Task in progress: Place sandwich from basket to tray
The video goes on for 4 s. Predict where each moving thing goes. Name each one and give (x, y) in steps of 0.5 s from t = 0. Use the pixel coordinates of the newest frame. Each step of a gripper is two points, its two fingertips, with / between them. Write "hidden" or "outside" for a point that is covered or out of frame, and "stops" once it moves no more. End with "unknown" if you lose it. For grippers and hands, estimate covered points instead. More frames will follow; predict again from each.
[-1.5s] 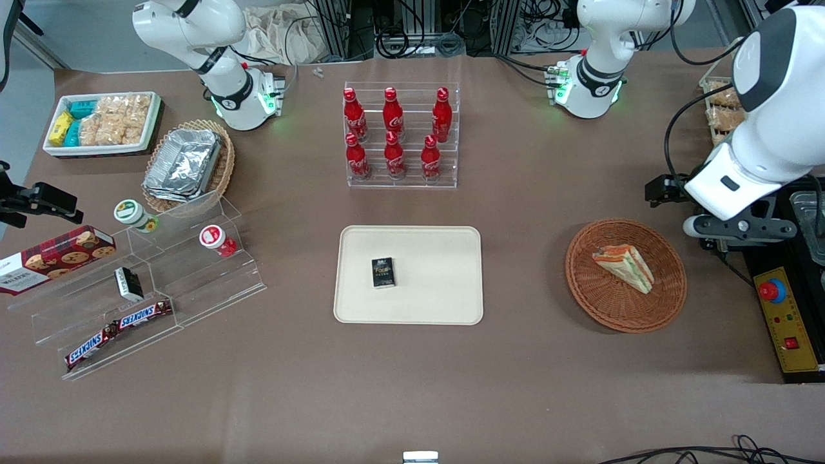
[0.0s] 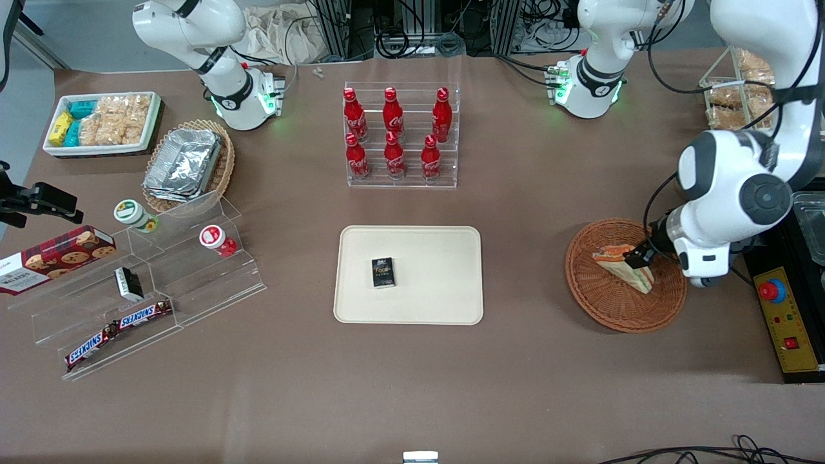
wrapped triangular sandwich: (625, 266) (625, 266) (625, 266) (626, 264) (615, 250) (528, 237) hidden hidden hidden
right gripper: (633, 250)/(628, 263) (632, 255)/(623, 270) (630, 259)/(619, 276) (631, 260)/(620, 276) (619, 248)/(610, 266) (515, 238)/(507, 254) (448, 259)/(441, 271) (447, 263)/(439, 276) (442, 262)/(436, 275)

